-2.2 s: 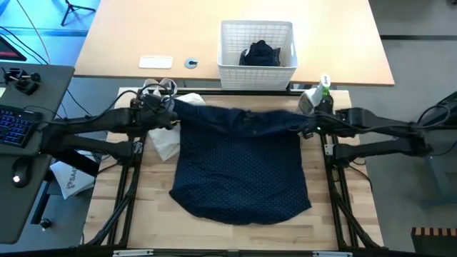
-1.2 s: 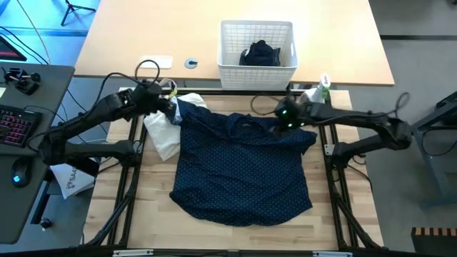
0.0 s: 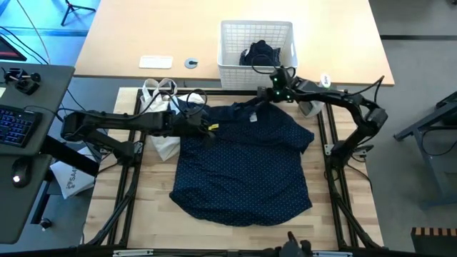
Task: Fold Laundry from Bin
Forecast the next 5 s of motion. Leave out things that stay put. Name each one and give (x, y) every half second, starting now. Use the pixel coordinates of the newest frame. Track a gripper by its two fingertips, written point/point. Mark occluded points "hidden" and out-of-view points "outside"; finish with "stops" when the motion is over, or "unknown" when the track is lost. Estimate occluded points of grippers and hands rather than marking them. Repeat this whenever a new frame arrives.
robot's left gripper: (215, 129)/(217, 132) (224, 130)/(225, 134) (237, 123)/(238, 128) (227, 84)/(228, 86) (226, 121)/(227, 122) (229, 118)/(230, 119) (224, 121)/(224, 121) (231, 85)/(231, 85) (222, 98)/(222, 98) (210, 105)/(210, 105) (211, 111)/(211, 111)
robot's right gripper: (265, 96)/(265, 96) (262, 103)/(269, 100) (279, 121)/(286, 116) (286, 125)/(293, 121) (278, 143)/(284, 136) (276, 146)/(282, 140) (278, 146)/(284, 140) (278, 148)/(284, 142) (272, 142)/(278, 135) (260, 121)/(267, 119) (257, 115)/(258, 115)

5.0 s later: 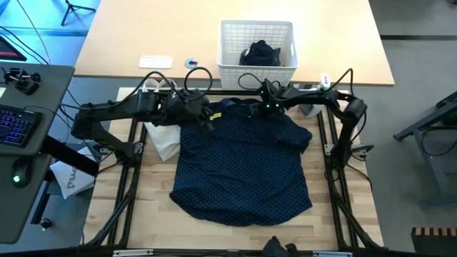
robot's left gripper: (211, 111)/(211, 111) (211, 112)/(211, 112) (205, 118)/(205, 118) (201, 118)/(201, 118) (210, 104)/(210, 104) (207, 83)/(207, 83) (207, 84)/(207, 84) (216, 102)/(216, 102) (238, 108)/(238, 108) (234, 98)/(234, 98) (226, 86)/(226, 86)
robot's right gripper: (257, 115)/(258, 115) (262, 108)/(263, 108) (257, 114)/(260, 109) (267, 110)/(266, 105) (263, 101)/(263, 101) (269, 91)/(269, 91) (270, 91)/(275, 88) (260, 105)/(264, 101) (274, 96)/(275, 94) (287, 90)/(288, 89) (288, 94)/(289, 93)

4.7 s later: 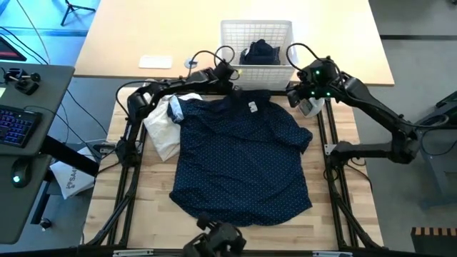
navy dotted shirt: (241, 158) (241, 158) (241, 158) (241, 158) (242, 158) (242, 159) (242, 164) (238, 167) (235, 170) (234, 173) (232, 176)
robot's left gripper: (231, 88)/(231, 88) (221, 94)/(221, 94) (193, 151)/(193, 151) (166, 187)/(168, 188) (175, 190)/(179, 195) (193, 208)/(193, 208) (191, 201)/(191, 201) (176, 217)/(176, 217) (181, 199)/(181, 199) (161, 237)/(162, 237) (162, 222)/(163, 223)
robot's right gripper: (286, 91)/(288, 90) (284, 100)/(285, 99) (274, 146)/(275, 145) (279, 176)/(280, 175) (308, 195)/(317, 193) (302, 208)/(306, 206) (309, 212)/(310, 212) (306, 223)/(307, 223) (296, 202)/(296, 202) (305, 243)/(307, 242) (297, 201)/(301, 201)

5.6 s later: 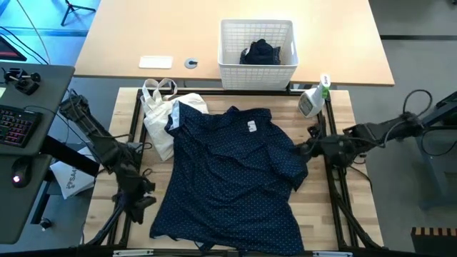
navy dotted shirt: (230, 180) (230, 180) (230, 180) (230, 180) (231, 179) (232, 177) (233, 176) (233, 173) (230, 167) stops
robot's left gripper: (135, 222)/(140, 224) (190, 180)/(192, 178) (242, 133)/(243, 133) (224, 122)/(225, 122) (211, 106)/(211, 106) (210, 111)/(210, 112) (201, 114)/(201, 119) (197, 106)/(197, 106) (188, 94)/(188, 94) (182, 94)/(182, 94) (180, 105)/(180, 105)
robot's right gripper: (289, 150)/(292, 148) (284, 140)/(287, 136) (275, 141)/(278, 138) (267, 139)/(268, 139) (275, 115)/(275, 115) (270, 108)/(270, 108) (273, 117)/(273, 117) (282, 122)/(284, 121) (280, 116)/(286, 113) (291, 129)/(291, 129) (297, 143)/(297, 143)

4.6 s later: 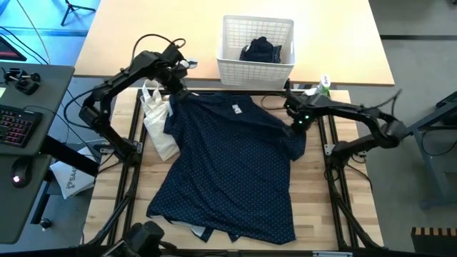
navy dotted shirt: (228, 166) (227, 169) (226, 172) (226, 174) (226, 174) (227, 168) (229, 157) (229, 155) (229, 156) (231, 156) (237, 155)
robot's left gripper: (180, 93)/(180, 93) (177, 113)/(178, 113) (184, 105)/(185, 106) (199, 118)/(200, 120) (196, 124)/(196, 124) (202, 94)/(202, 94) (207, 80)/(207, 80) (201, 76)/(204, 79) (203, 83)/(205, 87) (193, 145)/(194, 147) (184, 188)/(185, 190)
robot's right gripper: (295, 132)/(295, 132) (297, 149)/(297, 149) (278, 136)/(283, 135) (264, 131)/(268, 130) (264, 138)/(265, 137) (272, 116)/(272, 116) (278, 94)/(278, 94) (280, 90)/(286, 88) (263, 151)/(264, 149) (275, 189)/(275, 189) (286, 205)/(286, 205)

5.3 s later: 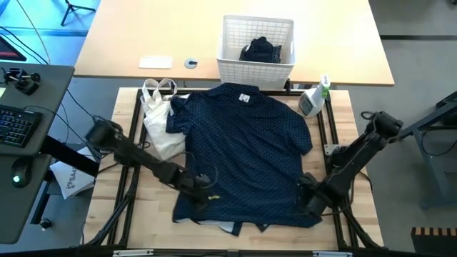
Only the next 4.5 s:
navy dotted shirt: (241, 154) (241, 154) (235, 168) (235, 169) (235, 169) (235, 169) (235, 169) (234, 169) (228, 170) (223, 171)
robot's left gripper: (203, 203)/(204, 205) (197, 211)/(198, 212) (177, 233)/(177, 233) (192, 217)/(192, 217) (225, 157)/(225, 157) (224, 119)/(224, 119) (220, 101)/(220, 101) (224, 92)/(224, 92) (221, 95)/(221, 95) (211, 105)/(211, 105)
robot's right gripper: (307, 197)/(307, 197) (287, 195)/(287, 195) (279, 209)/(279, 209) (281, 207)/(281, 207) (296, 182)/(298, 181) (303, 134)/(310, 134) (298, 129)/(304, 129) (298, 130)/(299, 130) (276, 105)/(276, 105) (233, 118)/(233, 118)

